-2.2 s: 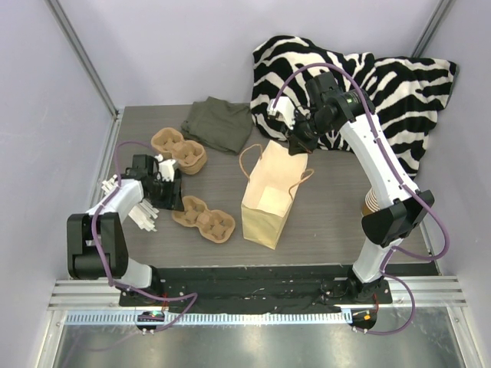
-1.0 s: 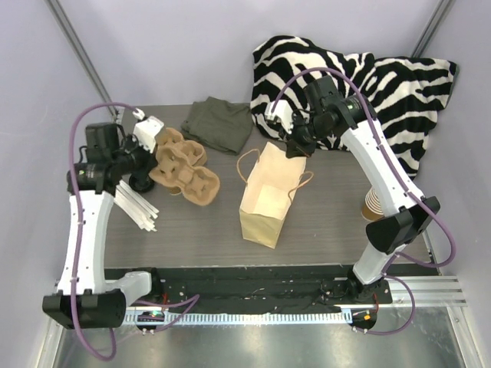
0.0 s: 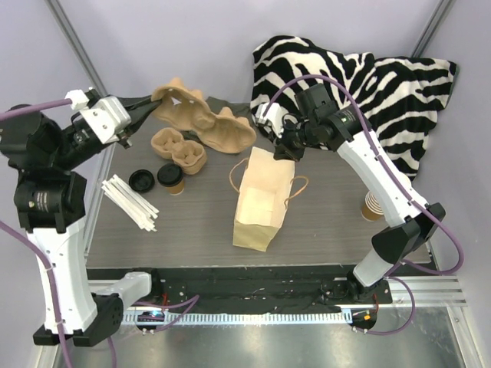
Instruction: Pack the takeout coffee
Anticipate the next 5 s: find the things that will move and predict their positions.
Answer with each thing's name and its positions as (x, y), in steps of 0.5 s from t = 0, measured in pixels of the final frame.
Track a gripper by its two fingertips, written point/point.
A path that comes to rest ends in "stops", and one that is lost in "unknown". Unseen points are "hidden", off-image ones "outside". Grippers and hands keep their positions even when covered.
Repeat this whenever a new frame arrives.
brown paper bag: (263, 199) (257, 198) (243, 182) (238, 180) (239, 182) (240, 185) (239, 196) (234, 209) (232, 211) (231, 213) (233, 216)
pulp cup carrier: (203, 118) (237, 133) (238, 138) (240, 141) (237, 144) (235, 168) (238, 197) (232, 208) (231, 211) (230, 216) (231, 221)
robot's left gripper: (163, 97)/(164, 97) (219, 116)/(219, 116) (220, 119)/(220, 120) (225, 119)/(225, 120) (220, 117)/(220, 118) (231, 158)/(231, 158) (244, 181)/(244, 182) (236, 186)/(236, 186) (231, 188)/(230, 189) (233, 199)/(232, 199) (230, 204)/(230, 204)
robot's right gripper: (275, 156)/(276, 156) (273, 156)/(273, 155) (271, 150)/(271, 150) (270, 151)/(270, 151) (270, 154)/(270, 153) (266, 156)/(266, 156) (251, 165)/(251, 165) (245, 169)/(245, 168) (243, 171)/(243, 171) (241, 173)/(241, 173) (242, 178)/(242, 177)

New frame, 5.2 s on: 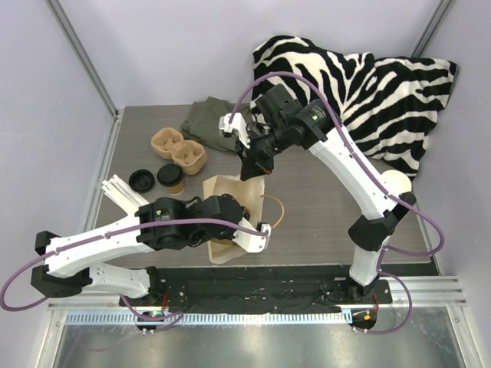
brown paper bag: (234, 217) (233, 216) (232, 215) (227, 215) (232, 221) (230, 227) (227, 233) (227, 232) (228, 231) (225, 230) (222, 229)
pulp cup carrier: (231, 222) (229, 223) (228, 222) (226, 220) (231, 226) (230, 231) (229, 239) (229, 240) (228, 238) (227, 237) (224, 236)
robot's left gripper: (230, 204)/(230, 204) (224, 201)/(224, 201) (225, 200)/(225, 201) (224, 197)/(224, 199) (229, 200)/(229, 202) (229, 205)/(229, 206) (228, 213)/(228, 214) (230, 210)/(230, 212) (230, 211)/(230, 213) (233, 202)/(230, 216) (233, 195)/(231, 209)
robot's right gripper: (242, 178)/(242, 177) (242, 181)/(242, 181) (241, 183)/(241, 183) (241, 183)/(241, 183) (239, 185)/(239, 184) (242, 192)/(242, 192) stops

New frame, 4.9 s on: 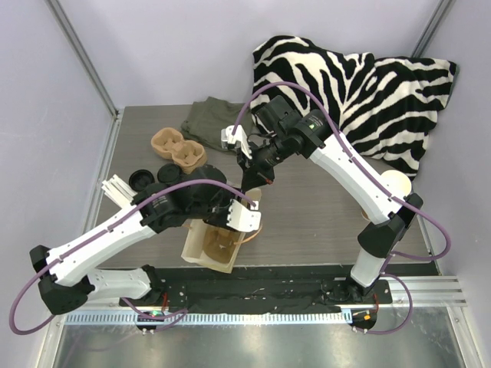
brown paper bag: (222, 229) (222, 228) (222, 226) (222, 226) (222, 228) (223, 230) (221, 229) (217, 227) (213, 222) (215, 216) (220, 215)
pulp cup carrier: (224, 236) (224, 236) (224, 235) (224, 233) (224, 233) (223, 236) (222, 236) (218, 233) (214, 227) (218, 223) (223, 220)
robot's left gripper: (233, 196)/(230, 213) (232, 196)/(231, 204) (232, 195)/(229, 213) (237, 194)/(235, 211) (238, 201)/(237, 202) (234, 206)/(234, 206) (233, 201)/(232, 204) (226, 200)/(225, 204) (220, 199)/(219, 208) (218, 187)/(221, 197) (229, 193)/(234, 200)

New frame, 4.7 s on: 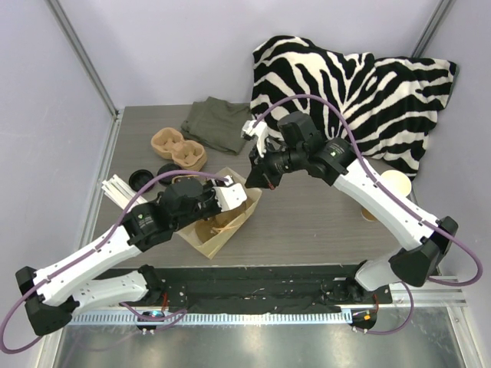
brown paper bag: (217, 214) (222, 215) (226, 215) (228, 214) (229, 211) (231, 208) (230, 202) (228, 212) (233, 211) (236, 210) (237, 207)
pulp cup carrier: (220, 221) (224, 219) (226, 218) (228, 214) (230, 211) (230, 208) (231, 205) (228, 214) (234, 212) (236, 210) (237, 208)
robot's left gripper: (222, 188)/(226, 196) (235, 191)/(239, 197) (237, 198)/(239, 200) (237, 201)/(237, 201) (238, 206)/(238, 206) (235, 204)/(235, 204) (235, 201)/(235, 201) (238, 191)/(240, 194) (240, 200)/(241, 201) (233, 212)/(233, 212) (226, 221)/(226, 221)
robot's right gripper: (247, 184)/(247, 183) (249, 186)/(249, 186) (252, 187)/(252, 187) (258, 184)/(258, 184) (262, 182)/(262, 182) (263, 179)/(263, 179) (260, 176)/(260, 175) (262, 188)/(262, 188) (266, 189)/(267, 189) (269, 188)/(269, 188) (270, 187)/(270, 187)

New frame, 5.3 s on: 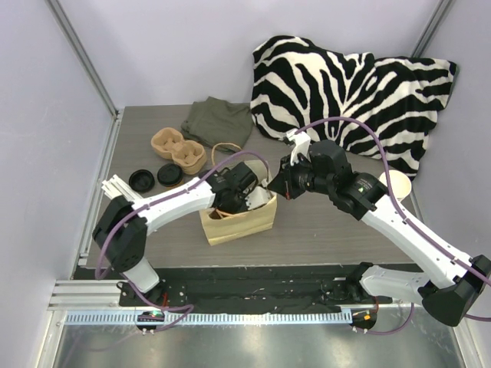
brown paper bag: (238, 205) (239, 201) (239, 202) (239, 196) (237, 196) (234, 204) (236, 205) (243, 205) (252, 206) (260, 207) (258, 217)
pulp cup carrier: (238, 205) (238, 202) (239, 201) (239, 198) (237, 200) (236, 204) (238, 208) (246, 209) (254, 209) (262, 209) (256, 222)
robot's left gripper: (229, 214)/(229, 215) (230, 212)/(230, 212) (224, 222)/(224, 223) (228, 196)/(233, 209) (226, 200)/(230, 210) (230, 191)/(235, 202) (233, 156)/(246, 178) (183, 123)/(212, 140) (157, 138)/(183, 139) (159, 167)/(185, 169) (154, 175)/(180, 178)
robot's right gripper: (270, 186)/(270, 185) (270, 185)/(270, 184) (271, 185)/(271, 185) (269, 178)/(270, 178) (270, 177)/(270, 177) (271, 183)/(272, 183) (273, 186)/(274, 185) (272, 181)/(272, 181) (265, 175)/(265, 174) stops

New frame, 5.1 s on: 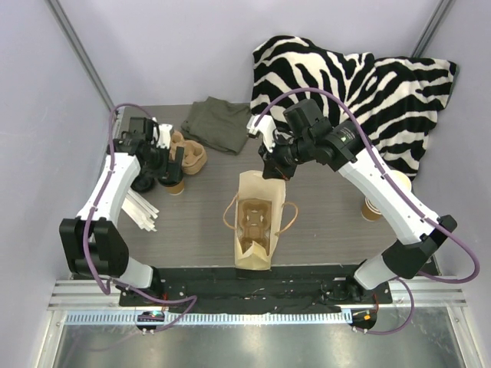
brown paper bag: (258, 219) (259, 219) (259, 219) (258, 218) (258, 218) (257, 217) (258, 213) (259, 207) (259, 201) stops
pulp cup carrier: (255, 225) (255, 225) (255, 225) (255, 224) (255, 224) (255, 223) (257, 219) (257, 213) (257, 206) stops
coffee cup with black lid: (172, 179) (172, 179) (172, 179) (173, 179) (173, 178) (170, 184) (177, 169) (203, 144) (246, 137) (256, 163) (257, 178)
robot's left gripper: (154, 175)/(180, 179) (158, 174)/(182, 178) (159, 172)/(182, 177) (161, 172)/(180, 176) (161, 171)/(180, 175) (159, 176)/(178, 181) (161, 172)/(179, 177) (180, 112)/(200, 122) (226, 123)/(240, 144) (245, 153)/(255, 176) (250, 166)/(259, 188)
robot's right gripper: (264, 175)/(265, 175) (265, 174)/(265, 174) (265, 174)/(265, 174) (265, 173)/(265, 173) (266, 173)/(266, 172) (266, 172)/(267, 171) (270, 167)/(270, 167) (276, 162)/(276, 162) stops

